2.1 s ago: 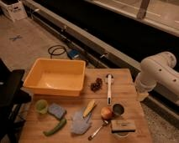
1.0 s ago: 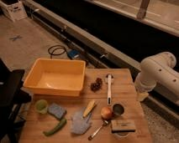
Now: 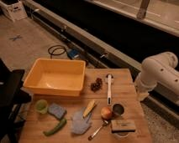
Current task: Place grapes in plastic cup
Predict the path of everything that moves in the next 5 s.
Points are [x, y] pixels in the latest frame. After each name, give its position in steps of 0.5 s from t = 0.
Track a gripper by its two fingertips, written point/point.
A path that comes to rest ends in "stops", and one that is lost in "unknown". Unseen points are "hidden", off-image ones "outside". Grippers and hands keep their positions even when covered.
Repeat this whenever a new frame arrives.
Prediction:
robot's right gripper: [139, 102]/[134, 85] [129, 93]/[124, 78] [118, 88]/[111, 73] [112, 87]/[105, 73] [111, 87]/[105, 73] [105, 90]/[99, 77] [103, 90]/[97, 77] [102, 87]/[96, 75] [102, 87]/[97, 75] [101, 90]/[96, 78] [99, 90]/[94, 78]

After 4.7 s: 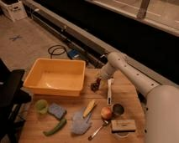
bunch of dark red grapes: [96, 85] [96, 85] [95, 85] [96, 84] [99, 81] [95, 75] [84, 71] [75, 69] [71, 68] [64, 68] [56, 69]
robot's right gripper: [100, 90]/[95, 78] [98, 90]/[93, 79] [96, 91]/[93, 85] [95, 86]/[94, 85] [99, 81]/[98, 80] [97, 73]/[97, 72] [84, 70]/[83, 69] [71, 66]/[70, 65] [70, 66]/[69, 65] [70, 66]/[69, 65] [58, 67]/[57, 66]

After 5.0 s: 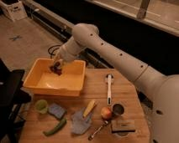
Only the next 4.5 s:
bunch of dark red grapes: [56, 69] [49, 77] [48, 87] [48, 87] [42, 89] [35, 95] [33, 100] [33, 102] stops
robot's right gripper: [58, 67]/[57, 66] [50, 75]/[49, 74] [49, 85]/[48, 85] [49, 85]/[48, 85] [43, 88]/[41, 87] [36, 93]/[35, 92] [34, 100]/[33, 99] [34, 100]/[33, 99] [34, 100]/[32, 99] [34, 101]/[32, 100]

